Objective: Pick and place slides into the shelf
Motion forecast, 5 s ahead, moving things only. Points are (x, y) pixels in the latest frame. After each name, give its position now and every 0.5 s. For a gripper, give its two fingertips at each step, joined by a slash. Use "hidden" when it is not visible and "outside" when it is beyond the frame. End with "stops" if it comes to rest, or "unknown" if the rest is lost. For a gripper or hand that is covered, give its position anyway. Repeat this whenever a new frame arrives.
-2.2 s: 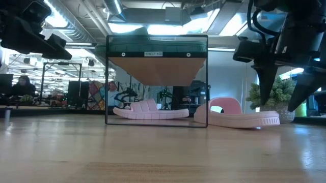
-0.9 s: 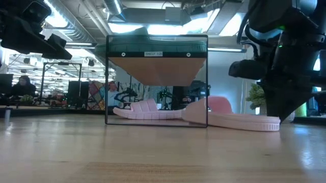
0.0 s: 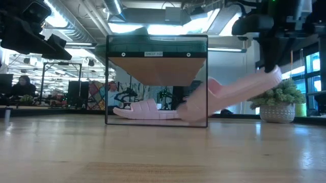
pink slide sandal: (228, 97) (206, 98) (192, 103) (177, 105) (168, 108) (167, 112) stops
robot's left gripper: (71, 61)/(57, 57) (71, 61)/(57, 57) (69, 62)/(54, 58) (70, 62)/(54, 57) (70, 62)/(54, 57) (70, 62)/(54, 57) (75, 63)/(65, 59) (79, 80)/(78, 78) (87, 92)/(88, 95) (96, 103)/(98, 104) (102, 93)/(104, 93)
robot's right gripper: (271, 71)/(273, 71) (245, 74)/(245, 74) (236, 96)/(237, 96) (220, 102)/(220, 102) (210, 105)/(210, 105) (207, 106)/(209, 107) (205, 101)/(208, 103) (208, 88)/(211, 91) (209, 88)/(212, 90) (212, 88)/(215, 91) (214, 90)/(217, 92)

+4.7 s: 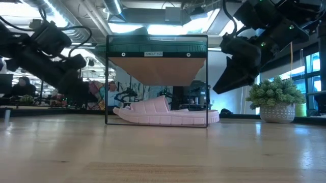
pink slide sandal: (150, 111) (150, 111) (150, 111) (150, 111) (151, 111) (154, 111) (159, 111) stops
robot's left gripper: (96, 104)/(98, 104) (103, 93)/(104, 91) (105, 88)/(106, 86) (106, 96)/(107, 95) (110, 110)/(110, 109) (116, 114)/(117, 113) (121, 110)/(123, 110) (120, 110)/(122, 110) (117, 109)/(120, 109) (115, 111)/(118, 111) (114, 112)/(117, 112)
robot's right gripper: (215, 90)/(217, 93) (214, 90)/(216, 92) (213, 89)/(216, 91) (213, 89)/(216, 91) (213, 89)/(216, 91) (214, 90)/(216, 92) (214, 90)/(216, 92) (214, 90)/(217, 92) (215, 91)/(217, 92) (223, 108)/(225, 108) (219, 114)/(222, 114)

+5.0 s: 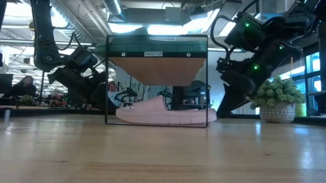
pink slide sandal: (165, 113) (161, 113) (160, 113) (159, 113) (157, 113) stops
robot's left gripper: (114, 112)/(117, 112) (114, 112)/(117, 112) (112, 114)/(115, 115) (112, 114)/(115, 115) (112, 114)/(115, 115) (112, 115)/(115, 115) (112, 115)/(114, 116) (110, 113)/(113, 112) (111, 79)/(113, 77) (108, 60)/(108, 56) (100, 56)/(101, 52)
robot's right gripper: (219, 114)/(222, 114) (212, 109)/(215, 110) (210, 107)/(214, 108) (212, 109)/(215, 110) (214, 112)/(218, 113) (208, 114)/(212, 115) (206, 113)/(210, 114) (206, 95)/(209, 96) (216, 80)/(219, 80) (223, 75)/(225, 77) (232, 72)/(233, 74)

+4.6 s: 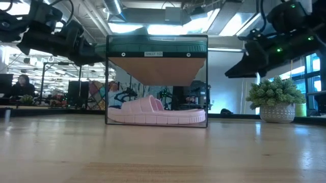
robot's left gripper: (106, 61)/(106, 57) (99, 54)/(100, 50) (92, 52)/(93, 48) (87, 49)/(88, 45) (87, 56)/(89, 52) (89, 60)/(91, 56) stops
robot's right gripper: (225, 75)/(227, 76) (233, 71)/(234, 73) (239, 68)/(239, 71) (244, 63)/(244, 66) (248, 59)/(248, 62) (248, 60)/(248, 63) (248, 59)/(246, 63) (248, 60)/(246, 63) (248, 60)/(246, 63) (249, 56)/(248, 60) (251, 50)/(249, 54)

